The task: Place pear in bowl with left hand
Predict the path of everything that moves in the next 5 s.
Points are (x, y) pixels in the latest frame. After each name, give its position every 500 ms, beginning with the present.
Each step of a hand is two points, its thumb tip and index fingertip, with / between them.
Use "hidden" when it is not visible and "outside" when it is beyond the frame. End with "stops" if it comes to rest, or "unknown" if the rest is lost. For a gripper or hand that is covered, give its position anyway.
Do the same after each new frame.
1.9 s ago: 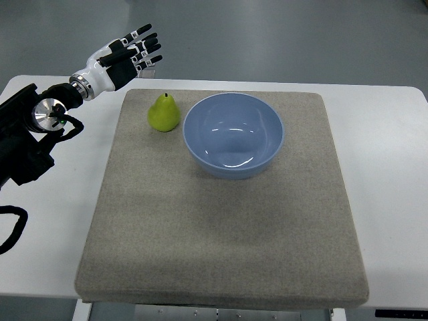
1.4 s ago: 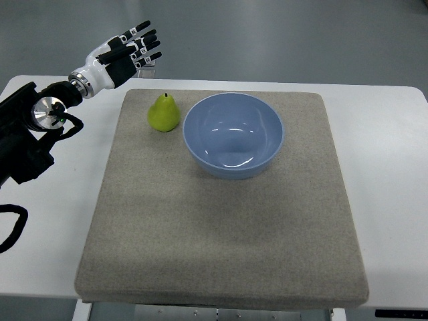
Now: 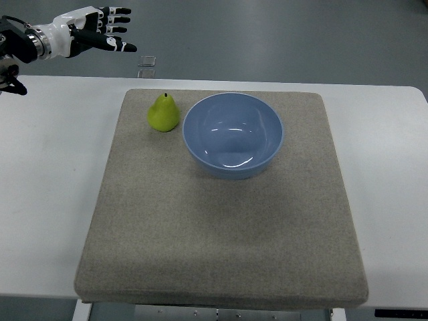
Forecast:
black and white robot hand: (136, 49)/(130, 11) (155, 74)/(164, 28) (155, 103)/(177, 60) (156, 118)/(184, 80) (159, 126)/(187, 89) (158, 131)/(186, 96) (158, 136)/(186, 101) (159, 134)/(186, 102) (160, 132)/(185, 102) (160, 132)/(183, 104) (161, 132)/(181, 107)

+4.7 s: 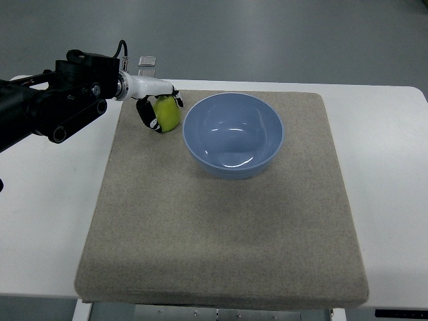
green pear: (165, 114) (165, 114) (165, 104) (165, 90) (165, 75) (170, 64) (190, 73) (213, 90) (232, 108) (233, 117) (232, 127)
black and white robot hand: (160, 132)/(182, 106) (162, 132)/(181, 107) (162, 122)/(181, 97) (162, 110)/(181, 84) (162, 96)/(182, 69) (166, 85)/(188, 57) (183, 95)/(210, 68) (204, 112)/(235, 86) (221, 128)/(255, 104) (222, 137)/(255, 113) (225, 136)/(260, 103)

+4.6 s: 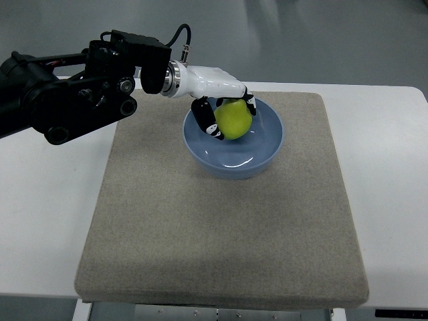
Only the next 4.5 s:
green pear: (233, 118) (232, 129) (232, 139) (233, 148) stops
black and white robot hand: (223, 138)/(255, 114) (225, 135)/(261, 101) (227, 132)/(267, 87) (217, 94)/(238, 41) (189, 61)/(191, 19) (148, 48)/(154, 18) (110, 45)/(131, 18) (104, 47)/(127, 25) (102, 50)/(127, 32) (105, 56)/(128, 38)

